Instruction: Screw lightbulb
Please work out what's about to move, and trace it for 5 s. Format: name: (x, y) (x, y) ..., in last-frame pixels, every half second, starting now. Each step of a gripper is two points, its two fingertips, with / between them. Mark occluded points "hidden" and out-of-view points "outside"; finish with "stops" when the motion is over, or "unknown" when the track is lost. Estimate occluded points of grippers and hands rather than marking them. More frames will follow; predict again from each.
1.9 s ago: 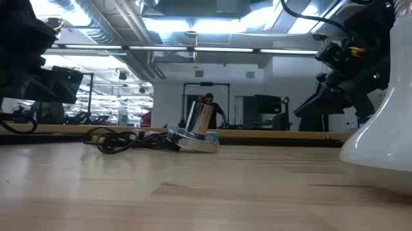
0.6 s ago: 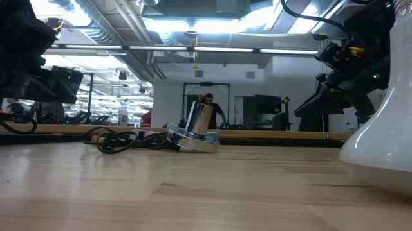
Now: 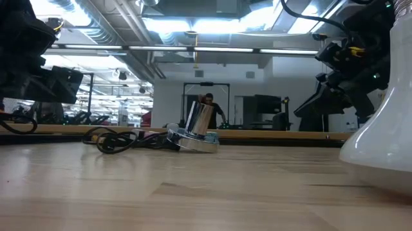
white light bulb: (404, 106) (404, 106) (404, 106) (404, 106) (404, 106) (404, 106) (404, 106) (404, 106) (403, 106) (398, 106) (394, 106)
robot's left gripper: (72, 102)/(55, 100) (72, 101)/(55, 100) (72, 102)/(55, 100) (72, 102)/(55, 100) (72, 101)/(55, 100) (72, 102)/(55, 100) (73, 101)/(56, 101) (88, 59)/(76, 48) (97, 45)/(86, 31) (97, 45)/(86, 31) (95, 58)/(84, 46)
robot's right gripper: (298, 107)/(297, 106) (298, 107)/(297, 106) (295, 102)/(293, 101) outside outside outside outside outside outside outside outside

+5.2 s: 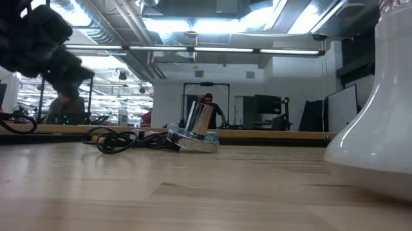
white light bulb: (393, 106) (380, 107) (375, 108) (375, 108) (374, 108) (373, 108) (368, 108) (355, 109) (333, 106) (305, 93) (261, 62)
robot's left gripper: (91, 76)/(80, 66) (81, 104)/(70, 98) stops
robot's right gripper: outside outside/(383, 64) outside/(359, 71) outside/(328, 52) outside/(322, 73) (364, 20)/(309, 80) (369, 45)/(311, 94) (337, 60)/(311, 88) (313, 63)/(300, 82) (274, 42)/(270, 65) (234, 8)/(235, 35)

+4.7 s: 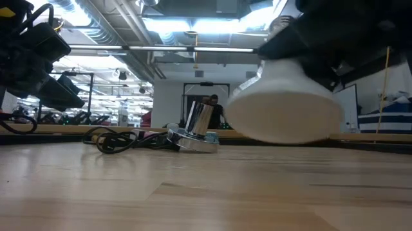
white light bulb: (284, 87) (245, 45) (242, 40) (257, 42) (282, 47) (302, 51) (303, 50) (306, 48) (310, 45) (309, 45) (309, 40)
chrome lamp base with black cord: (195, 130) (195, 130) (195, 130) (195, 130) (194, 131) (193, 131) (194, 131) (193, 131) (189, 129) (185, 128) (200, 102)
robot's left gripper: (80, 105)/(70, 99) (92, 75)/(83, 64) (109, 31)/(103, 15) (157, 50)/(156, 44) (205, 93)/(203, 94) (192, 110)/(188, 113) (190, 114)/(188, 115) (187, 115)/(181, 119) (171, 119)/(166, 123) (180, 114)/(178, 116) (204, 74)/(204, 74)
robot's right gripper: (254, 40)/(254, 63) outside/(229, 13) outside/(228, 5) outside (278, 1)/(268, 19) (286, 15)/(274, 30) (285, 12)/(273, 28) (291, 8)/(276, 26) outside/(276, 20) outside/(276, 20) outside/(275, 11)

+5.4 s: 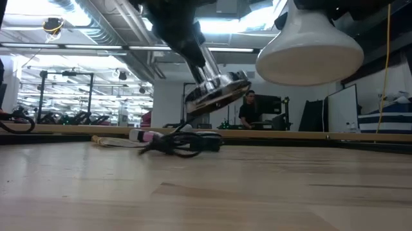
white light bulb: (309, 36) (313, 35) (311, 37) (304, 45) (297, 53) (289, 54) (278, 31) (273, 26) (272, 27) (270, 26) (268, 26)
chrome lamp base with black cord: (212, 81) (143, 95) (208, 125) (216, 129) (224, 132) (230, 135) stops
robot's left gripper: (199, 62)/(199, 62) (139, 70)/(139, 69) (197, 115)/(197, 114) (226, 107)/(225, 107) (231, 102)/(228, 101) (231, 53)/(230, 45) (229, 49)/(235, 33) (249, 36)/(259, 13) (258, 38)/(267, 18) (271, 38)/(280, 16) (273, 39)/(281, 21)
robot's right gripper: outside/(277, 9) outside/(279, 8) outside/(278, 12) (284, 16)/(274, 29) (287, 27)/(277, 37) (276, 41)/(271, 38) (275, 18)/outside (274, 38)/(263, 21) (271, 33)/(261, 14) (268, 31)/(259, 12) (265, 30)/(256, 11)

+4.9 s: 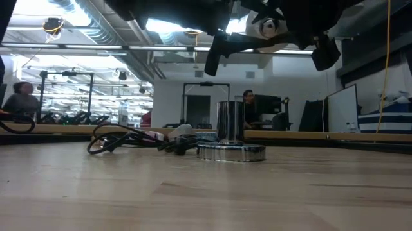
robot's right gripper: (265, 31)/(257, 11) (266, 30)/(257, 11) (265, 31)/(256, 11) (264, 32)/(254, 12) (263, 32)/(254, 12) (263, 32)/(254, 12) (263, 32)/(254, 12) (263, 32)/(254, 12) (264, 32)/(254, 12) (264, 32)/(252, 2) (270, 25)/outside

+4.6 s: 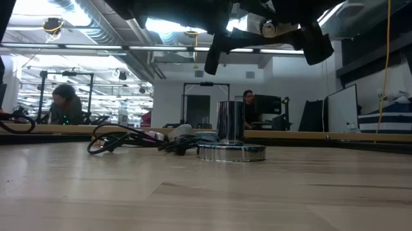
white light bulb: (270, 26) (265, 22) (260, 19) (256, 16) hidden (187, 9) hidden hidden hidden (113, 5) (140, 12)
robot's left gripper: (275, 34)/(281, 19) (274, 37)/(280, 23) (263, 45)/(269, 34) (241, 25)/(246, 15) outside (140, 20)/(137, 9) (207, 22)/(210, 10) outside outside (88, 11)/(85, 1) (136, 25)/(135, 12)
robot's right gripper: (265, 32)/(252, 1) (274, 21)/outside (290, 1)/outside outside outside outside outside outside outside outside outside

